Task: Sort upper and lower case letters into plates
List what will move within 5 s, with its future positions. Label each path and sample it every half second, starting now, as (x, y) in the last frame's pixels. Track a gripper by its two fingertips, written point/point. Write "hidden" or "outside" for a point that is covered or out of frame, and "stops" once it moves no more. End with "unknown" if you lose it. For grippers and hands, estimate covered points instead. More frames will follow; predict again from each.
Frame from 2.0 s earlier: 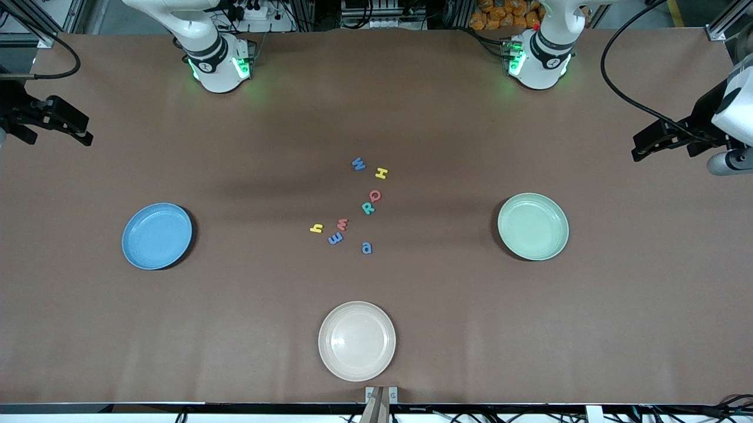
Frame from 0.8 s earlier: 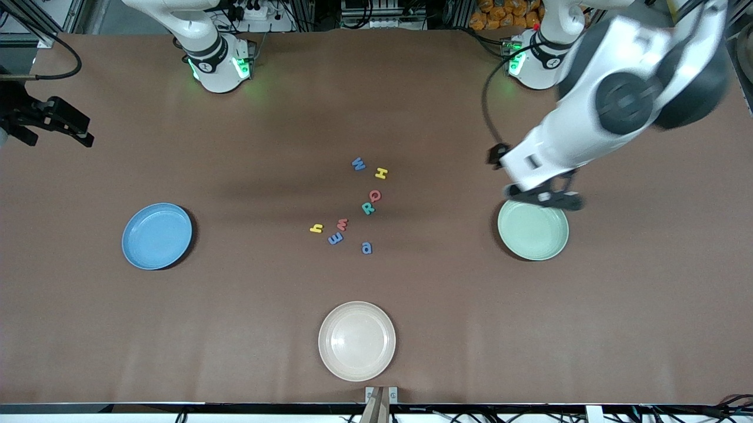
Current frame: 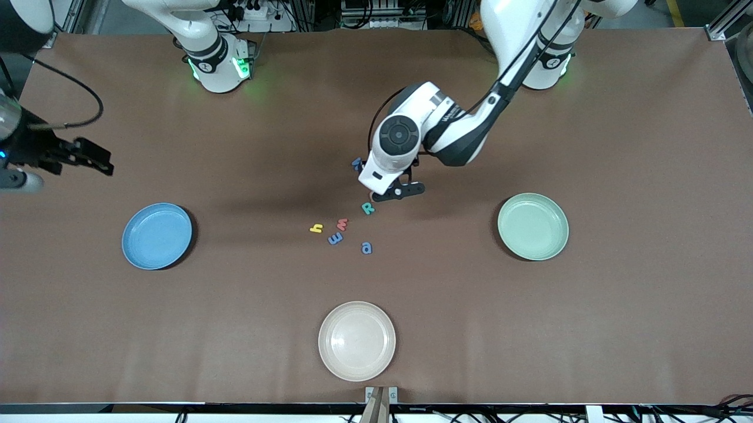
robot's left gripper: (370, 174)/(402, 167) (363, 170)/(392, 165) (364, 165)/(391, 171) (374, 169)/(400, 178) (373, 166)/(398, 173) (376, 168)/(388, 172) (377, 169)/(388, 172) (382, 167)/(393, 170) (420, 176)/(431, 181) (516, 198)/(525, 206) (540, 204)/(550, 214)
robot's right gripper: (64, 171)/(112, 172) (107, 204)/(151, 205) (142, 226)/(182, 231) (178, 229)/(211, 245) (220, 232)/(242, 259) (244, 234)/(253, 267) (262, 233)/(269, 267) (263, 233)/(267, 266) (286, 227)/(286, 259) (301, 222)/(298, 252) (309, 216)/(306, 246)

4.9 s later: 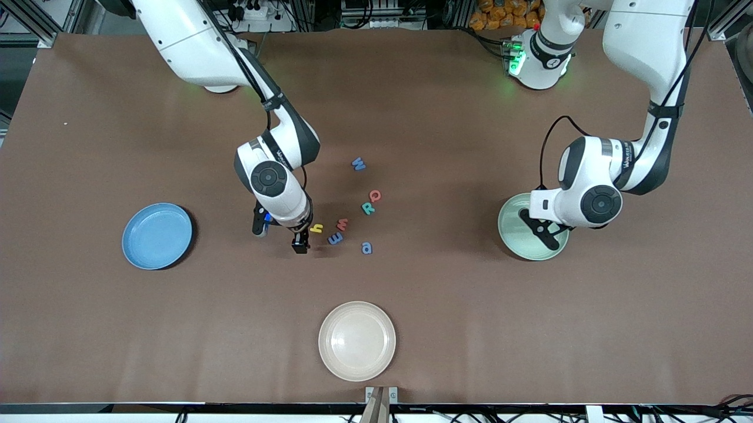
yellow lowercase letter h: (316, 228) hidden hidden hidden (314, 229) (288, 237) (263, 245) (229, 249) (183, 243) (158, 240) (147, 242)
robot's left gripper: (541, 204)/(550, 214) (524, 198)/(545, 218) (473, 206)/(503, 217) (433, 208)/(466, 206) (407, 204)/(437, 194) (395, 204)/(424, 190) (385, 200)/(410, 183) (358, 186)/(382, 167) (358, 186)/(380, 165) (349, 176)/(370, 157) (349, 173)/(370, 155)
robot's right gripper: (309, 216)/(306, 246) (314, 217)/(310, 245) (322, 214)/(319, 242) (320, 215)/(316, 243) (318, 219)/(316, 239) (315, 225)/(315, 235) (283, 238)/(285, 248) (222, 244)/(227, 254) (176, 239)/(183, 248) (147, 231)/(156, 238) (145, 229)/(155, 238)

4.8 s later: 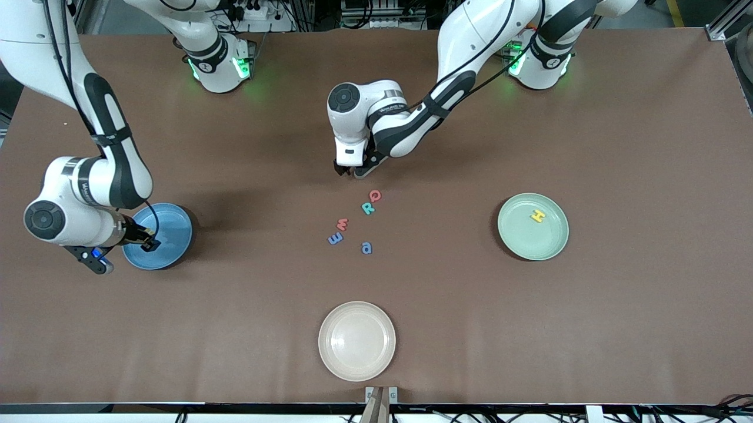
yellow lowercase letter h: (147, 242) hidden hidden hidden hidden hidden (168, 243) stops
robot's left gripper: (348, 172)/(370, 155) (349, 174)/(370, 157) (351, 174)/(366, 162) (354, 171)/(363, 164) (355, 173)/(364, 167) (375, 186)/(385, 180) (406, 189)/(418, 187) (463, 197)/(474, 198) (500, 202)/(511, 206) (504, 202)/(514, 207) (506, 203)/(522, 210)
robot's right gripper: (144, 231)/(152, 238) (132, 222)/(152, 239) (132, 218)/(157, 239) (150, 221)/(174, 241) (161, 222)/(184, 245) (208, 228)/(228, 252) (269, 226)/(286, 253) (318, 225)/(332, 252) (337, 231)/(357, 254) (344, 245)/(373, 257) (353, 256)/(384, 257)

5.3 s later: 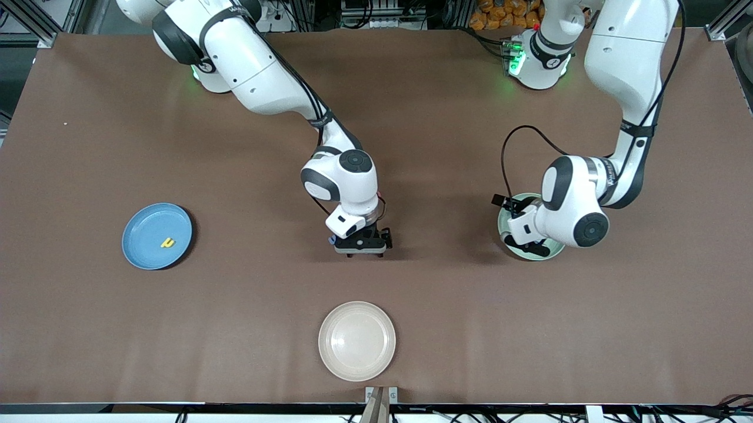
robot's left gripper: (497, 201)/(523, 210) (476, 201)/(506, 202) (452, 200)/(482, 197) (448, 203)/(479, 198) (447, 204)/(478, 199) (447, 204)/(477, 199) (447, 204)/(477, 199) (444, 206)/(475, 200) (395, 198)/(424, 186) (364, 189)/(396, 186) (348, 175)/(377, 185)
robot's right gripper: (350, 255)/(380, 255) (347, 249)/(377, 250) (348, 246)/(379, 242) (345, 251)/(376, 246) (348, 251)/(378, 246) (351, 251)/(378, 246) (361, 251)/(370, 250) (352, 260)/(361, 259) (299, 264)/(309, 265) (225, 252)/(235, 253) (167, 239)/(177, 238)

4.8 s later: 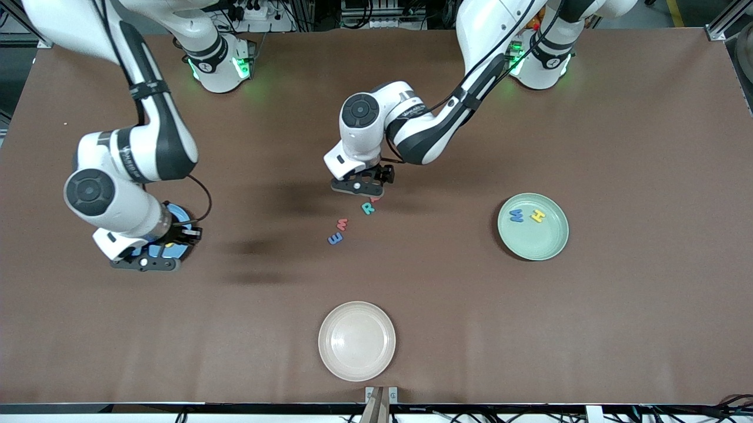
robot's left gripper: (349, 178)/(380, 183) (354, 174)/(378, 191) (364, 175)/(387, 192) (368, 179)/(390, 194) (369, 186)/(385, 195) (369, 192)/(385, 200) (370, 195)/(384, 201) (372, 196)/(382, 200) (389, 198)/(399, 203) (444, 206)/(454, 214) (510, 213)/(518, 223)
robot's right gripper: (181, 241)/(192, 242) (148, 236)/(158, 235) (135, 237)/(157, 235) (121, 242)/(158, 237) (118, 242)/(155, 237) (119, 242)/(155, 238) (130, 241)/(166, 240) (133, 240)/(169, 240) (170, 236)/(205, 236) (233, 226)/(268, 227) (288, 217)/(320, 222)

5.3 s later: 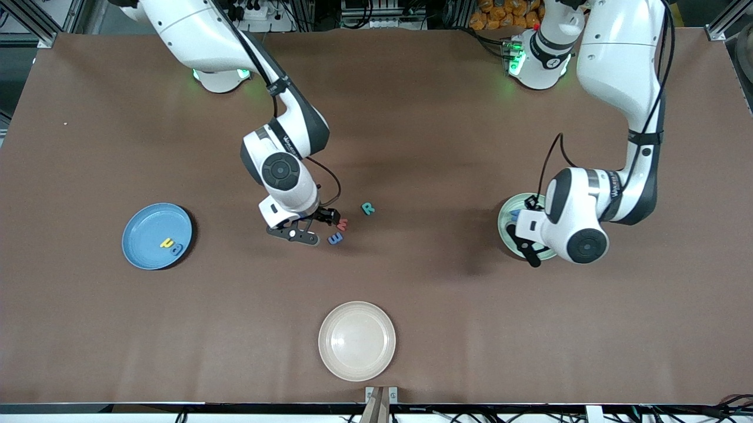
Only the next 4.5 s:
red lowercase letter w: (342, 224) (342, 224) (342, 224) (342, 224) (342, 224) (342, 227) (273, 236) (203, 246) (155, 248) (141, 239)
robot's left gripper: (530, 209)/(537, 219) (530, 209)/(537, 220) (525, 204)/(543, 230) (502, 207)/(524, 231) (472, 207)/(500, 223) (470, 208)/(498, 222) (433, 206)/(462, 211) (390, 208)/(422, 207) (356, 201)/(386, 203) (355, 205)/(385, 206)
robot's right gripper: (298, 215)/(329, 222) (314, 210)/(342, 220) (321, 212)/(348, 222) (329, 214)/(355, 224) (337, 218)/(353, 224) (339, 223)/(347, 226) (292, 239)/(300, 242) (199, 246)/(208, 248) (145, 240)/(154, 241) (136, 232)/(145, 232)

